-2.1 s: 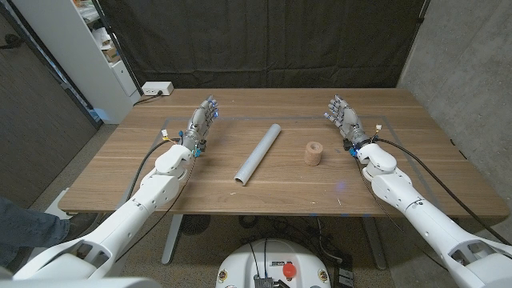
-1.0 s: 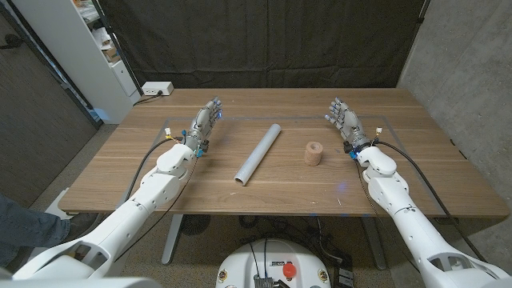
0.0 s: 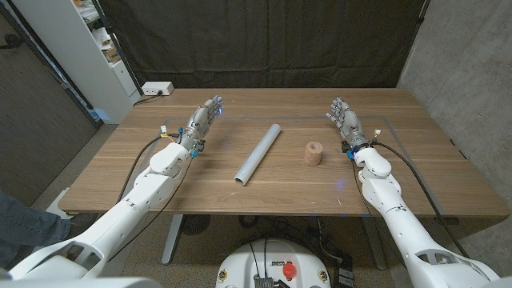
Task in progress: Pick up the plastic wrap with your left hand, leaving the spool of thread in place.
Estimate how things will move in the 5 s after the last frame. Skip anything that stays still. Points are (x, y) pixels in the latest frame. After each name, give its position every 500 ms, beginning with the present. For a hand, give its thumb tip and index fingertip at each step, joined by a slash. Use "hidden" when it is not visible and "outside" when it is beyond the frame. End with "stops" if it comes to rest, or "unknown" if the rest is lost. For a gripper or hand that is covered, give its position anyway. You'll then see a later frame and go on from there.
left hand: (220, 101)/(218, 96) (219, 100)/(218, 94) (218, 99)/(219, 94) (218, 99)/(220, 93) (218, 99)/(220, 92) (219, 100)/(220, 92) (224, 101)/(224, 92) (228, 102)/(229, 92) (231, 107)/(230, 93) (233, 111)/(231, 94) (235, 115)/(231, 95)

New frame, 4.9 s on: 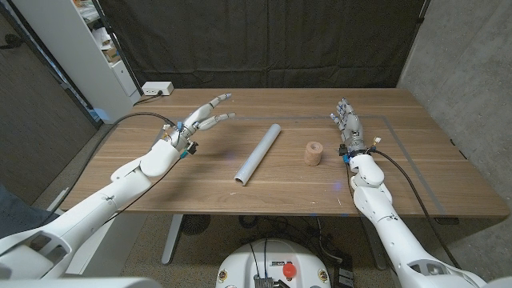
left hand: (235, 114)/(231, 94) (236, 117)/(232, 95) (236, 121)/(234, 96) (237, 124)/(236, 97) (239, 126)/(241, 99) (240, 130)/(245, 101) (238, 132)/(249, 103) (238, 134)/(254, 106) (238, 134)/(255, 108) stops

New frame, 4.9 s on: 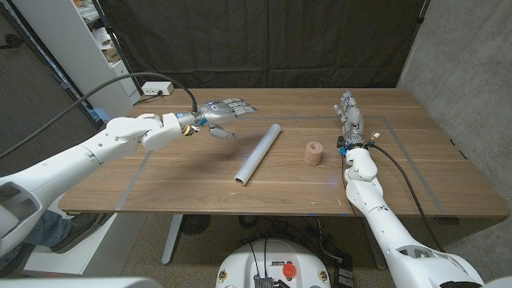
left hand: (236, 136)/(257, 110) (238, 137)/(262, 114) (240, 138)/(265, 117) (241, 139)/(267, 121) (242, 140)/(269, 125) (243, 142)/(271, 129) (243, 144)/(272, 134) (242, 147)/(271, 139) (244, 151)/(272, 144) (246, 154)/(274, 148) (245, 156)/(273, 152)
right hand: (334, 106)/(346, 92) (335, 105)/(347, 91) (338, 104)/(349, 91) (338, 103)/(349, 91) (339, 102)/(350, 91) (341, 101)/(351, 91) (343, 100)/(353, 91) (345, 100)/(354, 92) (347, 99)/(356, 93) (350, 100)/(358, 94) (351, 101)/(360, 94)

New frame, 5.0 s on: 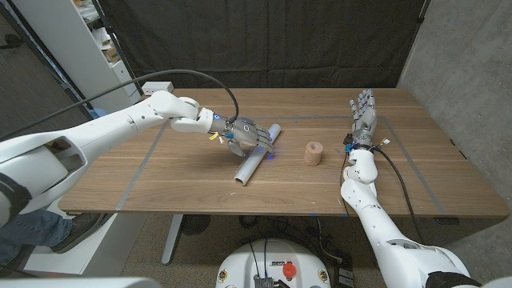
plastic wrap roll: (258, 154) (258, 154) (256, 154) (256, 154) (257, 154) (258, 152) (259, 150) (258, 148) (258, 145) (257, 142) (257, 137)
left hand: (245, 156)/(273, 152) (243, 157)/(270, 154) (243, 158)/(267, 158) (244, 158)/(264, 161) (247, 158)/(263, 161) (249, 157)/(264, 159) (250, 156)/(266, 157) (250, 153)/(266, 154) (250, 149)/(265, 150) (249, 146)/(264, 148) (249, 142)/(264, 144)

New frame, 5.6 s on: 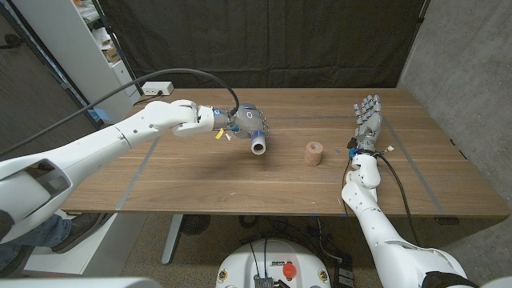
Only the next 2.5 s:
plastic wrap roll: (258, 131) (259, 126) (260, 120) (260, 115) (261, 111) (261, 107)
left hand: (249, 138)/(265, 138) (250, 133)/(266, 133) (251, 128)/(267, 128) (252, 124)/(268, 123) (253, 120)/(269, 119) (254, 116)/(270, 115)

